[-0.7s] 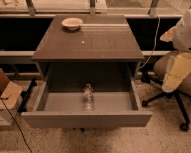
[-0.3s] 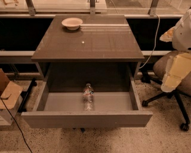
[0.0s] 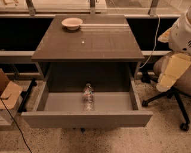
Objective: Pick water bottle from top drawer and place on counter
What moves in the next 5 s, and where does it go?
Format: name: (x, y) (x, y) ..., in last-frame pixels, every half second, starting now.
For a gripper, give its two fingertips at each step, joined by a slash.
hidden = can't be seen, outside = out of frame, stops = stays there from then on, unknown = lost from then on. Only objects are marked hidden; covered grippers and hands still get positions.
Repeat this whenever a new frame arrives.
robot gripper with yellow fingers: (161, 89)/(158, 39) (157, 88)/(157, 40) (149, 87)/(155, 42) (134, 88)/(147, 50) (121, 89)/(138, 57) (111, 88)/(130, 61) (108, 88)/(127, 62) (102, 90)/(122, 67) (95, 91)/(117, 72) (88, 91)/(111, 78) (79, 92)/(106, 84)

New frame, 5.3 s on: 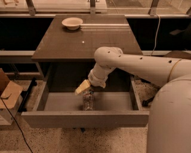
clear plastic water bottle: (89, 97) (89, 97) (92, 97) (96, 93) (101, 88) (106, 80) (114, 64) (115, 48) (113, 35) (107, 35) (101, 40)
robot gripper with yellow fingers: (76, 94)/(104, 87) (79, 96)/(99, 92) (85, 97)/(98, 94) (89, 92)/(100, 89) (92, 87)/(102, 83) (97, 79)/(106, 74) (103, 64)/(112, 59) (105, 49)/(113, 44) (104, 37)/(112, 33) (98, 37)/(106, 33) (93, 41)/(101, 37)

